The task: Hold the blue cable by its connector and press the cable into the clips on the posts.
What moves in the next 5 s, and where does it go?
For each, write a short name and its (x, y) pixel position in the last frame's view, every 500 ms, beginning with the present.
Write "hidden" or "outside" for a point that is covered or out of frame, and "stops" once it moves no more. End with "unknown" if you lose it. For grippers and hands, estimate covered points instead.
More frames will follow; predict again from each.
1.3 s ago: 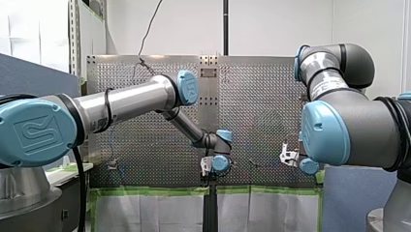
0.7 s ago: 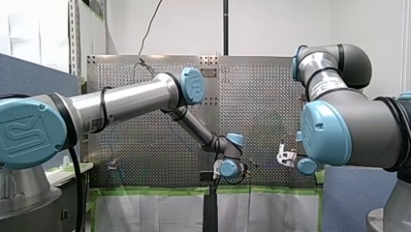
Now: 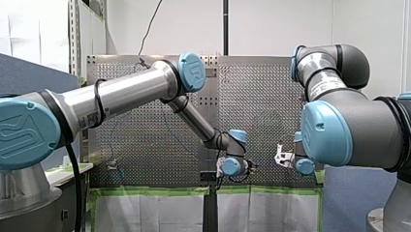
robot's left gripper: (248, 167) (252, 168) (253, 168) (255, 167) (256, 151) (239, 137) (229, 128) (225, 122) (218, 116) (207, 108) (202, 115)
robot's right gripper: (291, 156) (291, 157) (290, 157) (290, 157) (289, 157) (287, 157) (286, 157) (286, 158) (284, 158) (278, 147) (275, 129)

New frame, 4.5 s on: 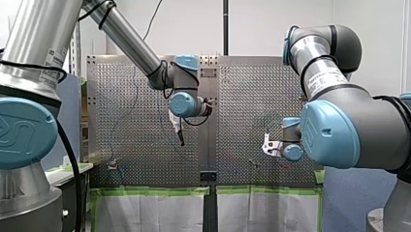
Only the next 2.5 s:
robot's left gripper: (207, 108) (202, 115) (199, 129) stops
robot's right gripper: (278, 147) (275, 129) (273, 122) stops

